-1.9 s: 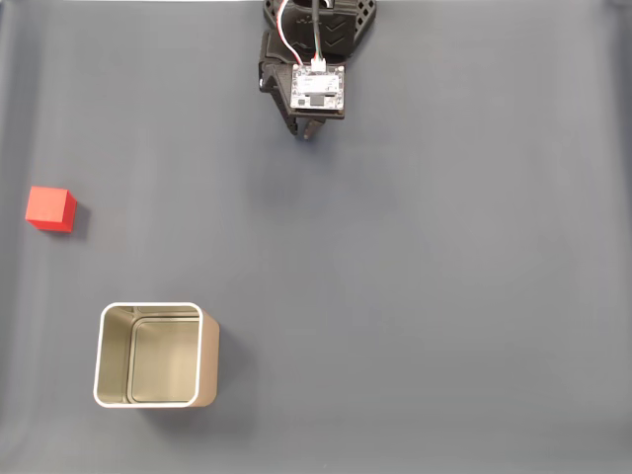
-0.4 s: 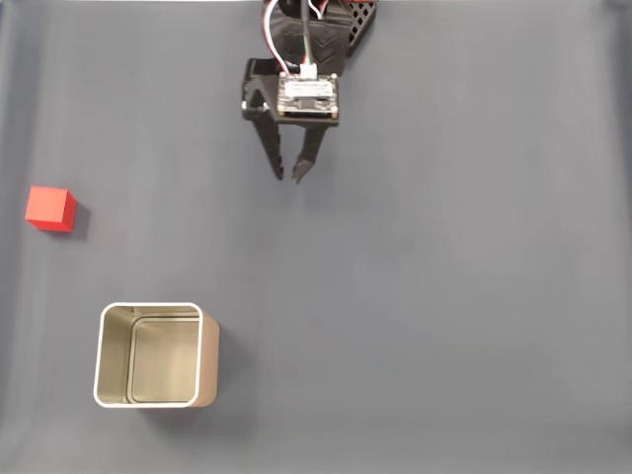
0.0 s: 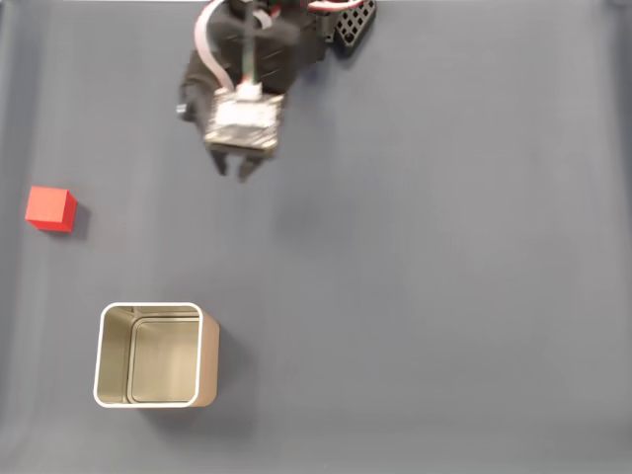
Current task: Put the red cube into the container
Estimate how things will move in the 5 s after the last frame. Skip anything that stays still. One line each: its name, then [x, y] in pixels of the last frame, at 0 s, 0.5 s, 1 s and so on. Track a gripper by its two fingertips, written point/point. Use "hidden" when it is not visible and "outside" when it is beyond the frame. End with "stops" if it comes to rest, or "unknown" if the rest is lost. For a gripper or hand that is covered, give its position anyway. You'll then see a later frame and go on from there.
red cube: [51, 208] [51, 208] [51, 208] [51, 208] [51, 208] [48, 208] [49, 210] [74, 218] [95, 266] [112, 324] [123, 344]
gripper: [228, 172]/[230, 173] [112, 164]/[129, 169] [15, 163]/[93, 206] [3, 189]/[90, 230] [10, 206]/[94, 244] [22, 212]/[101, 247] [30, 215]/[52, 224] [44, 221]/[67, 230] [80, 270]/[108, 280] [92, 335]/[120, 344] [109, 353]/[135, 363]

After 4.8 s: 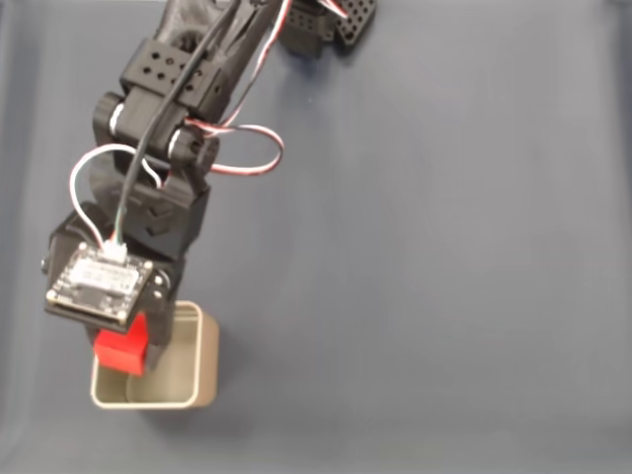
red cube: [122, 343] [124, 347] [125, 352] [156, 358] [171, 360] stops
gripper: [107, 349]/[134, 358] [112, 356]/[138, 366] [110, 359]/[137, 369] [109, 362]/[163, 385] [108, 362]/[187, 394] [112, 367]/[187, 396] [216, 330]/[216, 330] [294, 213]/[294, 213] [292, 179]/[292, 179] [301, 132]/[301, 132] [300, 121]/[300, 121]

